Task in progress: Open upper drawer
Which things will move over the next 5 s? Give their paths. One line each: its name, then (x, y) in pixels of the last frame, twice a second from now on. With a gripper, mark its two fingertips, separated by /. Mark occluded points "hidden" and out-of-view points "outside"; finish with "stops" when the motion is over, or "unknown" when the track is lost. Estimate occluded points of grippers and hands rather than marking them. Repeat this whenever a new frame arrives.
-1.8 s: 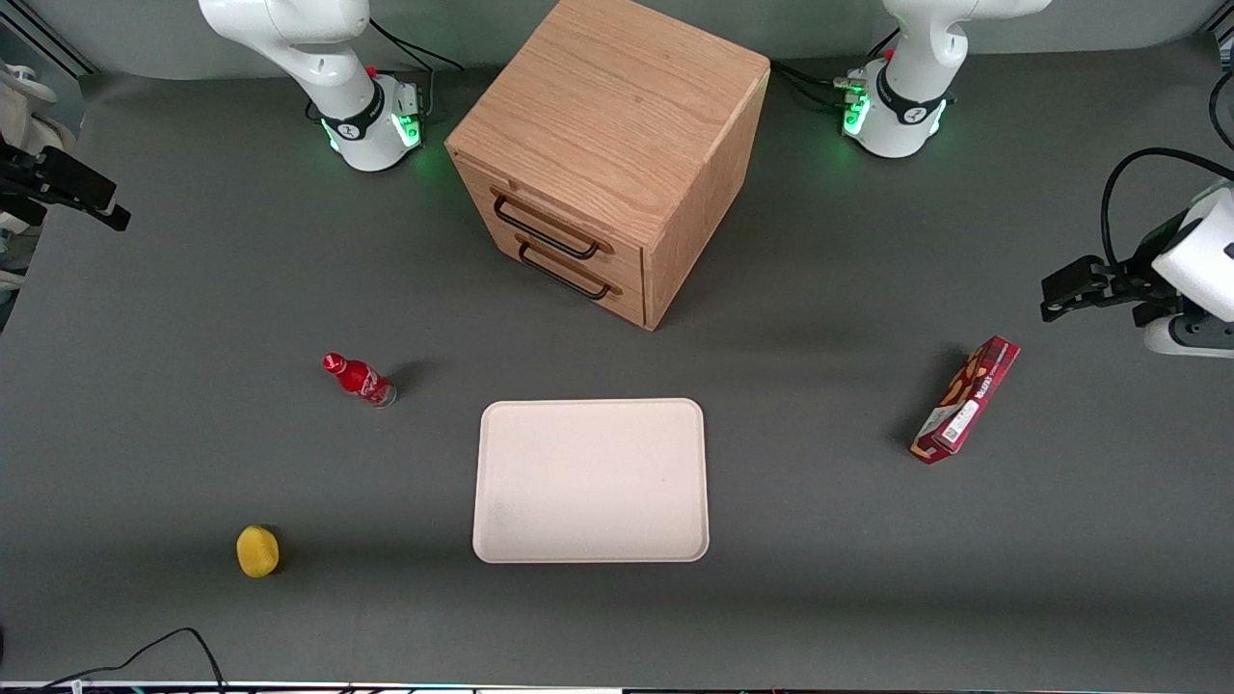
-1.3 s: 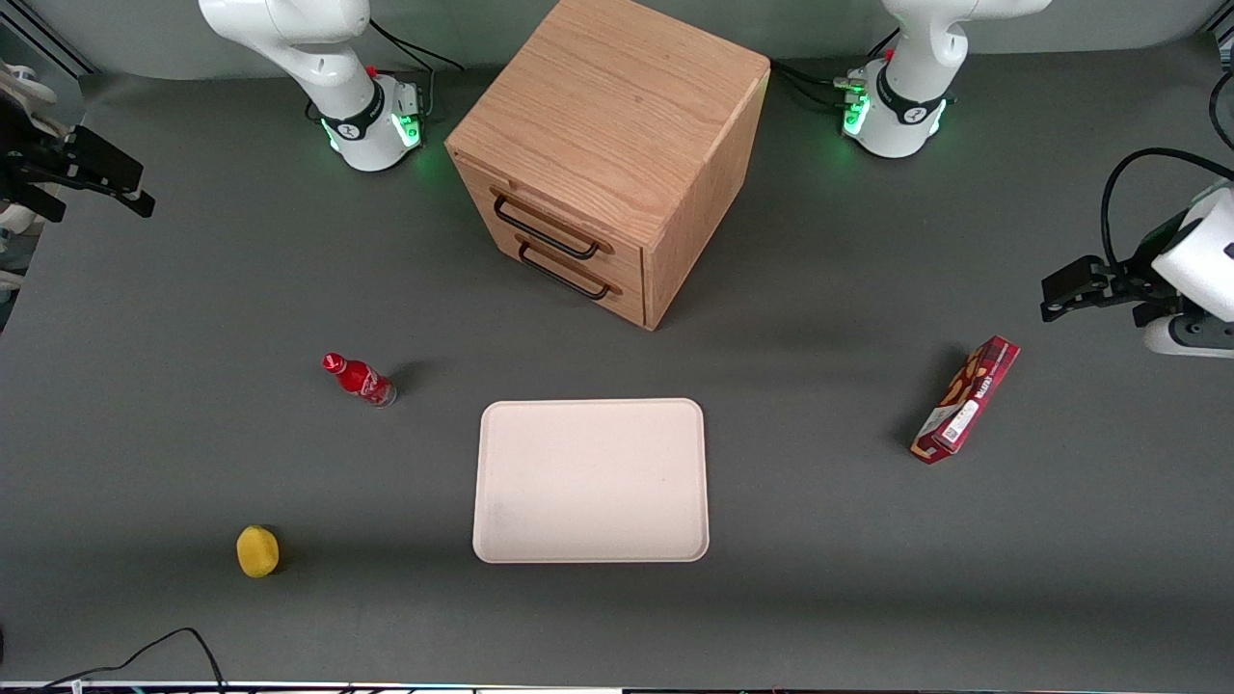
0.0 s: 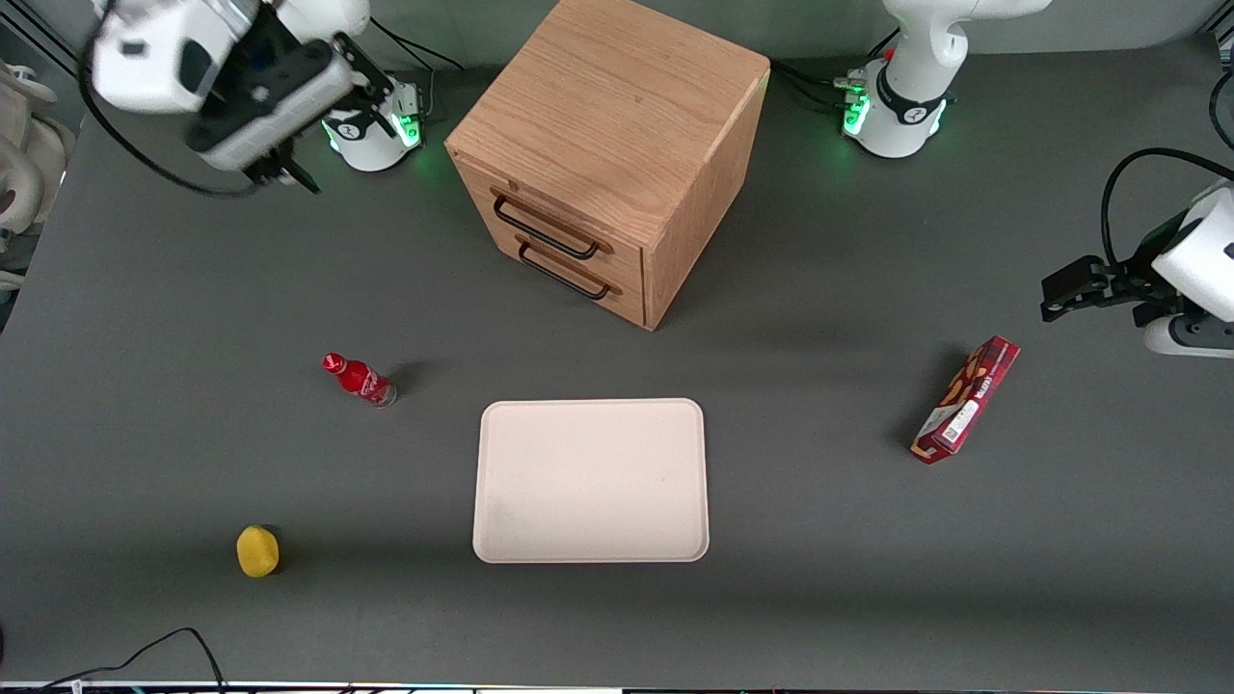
wooden upper drawer with black handle: (598, 160) (598, 160) (598, 160) (598, 160) (598, 160) (598, 160) (598, 160) (597, 161) (595, 165) (589, 172) (583, 180)
gripper: (320, 186)/(389, 134) (402, 259)/(438, 191) (443, 282)/(475, 221) (490, 282)/(525, 228) (489, 282)/(525, 231) (502, 282)/(536, 232) (508, 281)/(542, 231) (510, 281)/(544, 231) (511, 284)/(544, 236) (506, 294)/(539, 246) (498, 309)/(532, 260)

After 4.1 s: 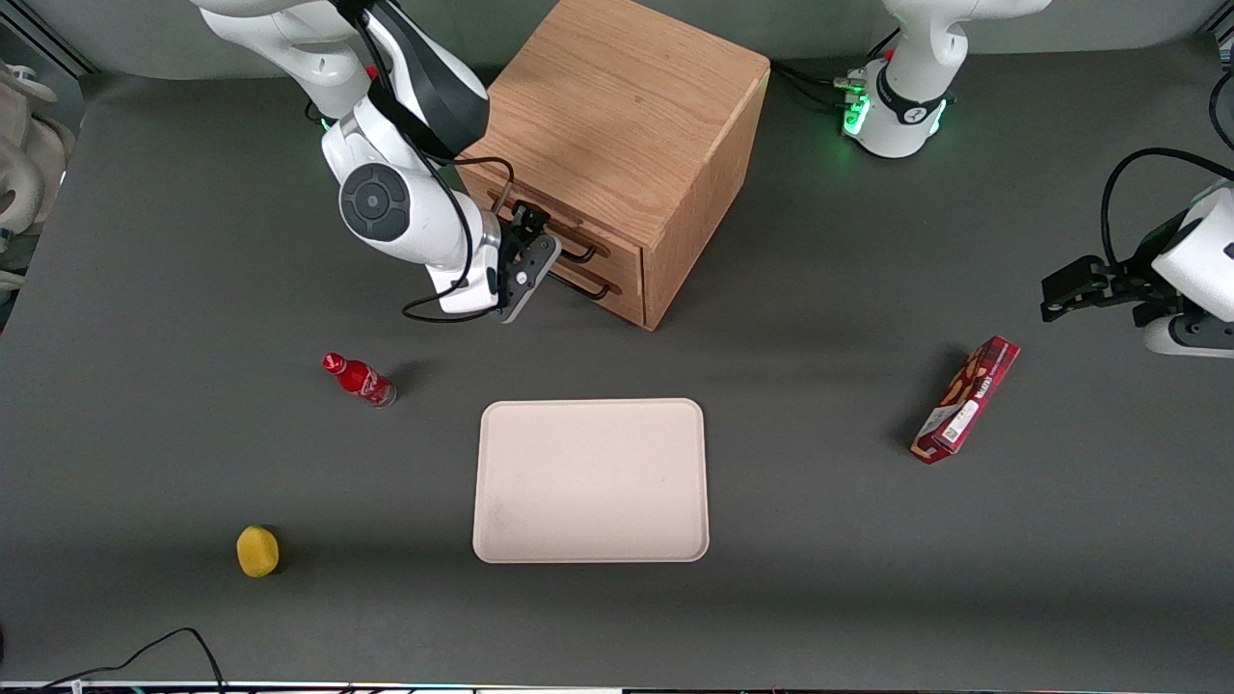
wooden upper drawer with black handle: (594, 166) (588, 174) (580, 184) (569, 199) (559, 214) (547, 230) (531, 253) (519, 269) (512, 278) stops
gripper: (511, 286)/(544, 238) (503, 298)/(536, 249) (498, 314)/(532, 265) (490, 335)/(524, 286) (473, 351)/(506, 302) (463, 365)/(496, 315) (446, 393)/(478, 342) (418, 408)/(449, 354) (392, 402)/(424, 343) (267, 310)/(333, 250) (45, 226)/(138, 206)

